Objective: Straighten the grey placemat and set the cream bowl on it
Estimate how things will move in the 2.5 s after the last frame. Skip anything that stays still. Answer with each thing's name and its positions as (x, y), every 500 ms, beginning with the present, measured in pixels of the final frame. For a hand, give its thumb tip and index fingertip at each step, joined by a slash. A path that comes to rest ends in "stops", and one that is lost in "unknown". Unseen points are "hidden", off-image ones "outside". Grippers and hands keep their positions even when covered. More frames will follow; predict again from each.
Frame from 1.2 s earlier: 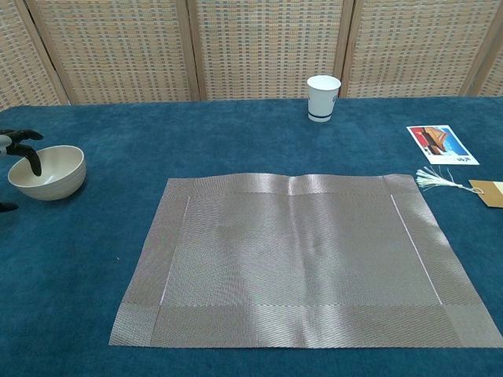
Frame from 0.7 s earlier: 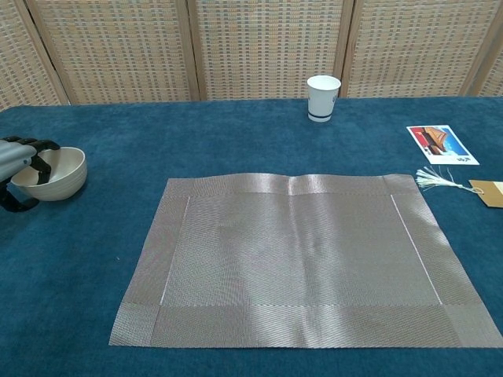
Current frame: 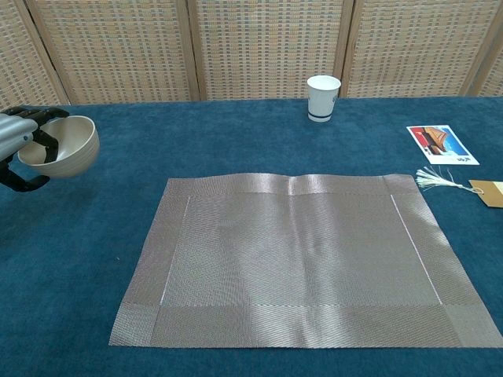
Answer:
cream bowl: (59, 147) (130, 136) (248, 170) (296, 211) (290, 216) (290, 218)
five-fingered robot hand: (47, 178)/(49, 162) (115, 169)/(117, 154) (221, 201)/(226, 189) (263, 237)/(270, 227) (233, 243)/(271, 167) (53, 178)/(85, 81)

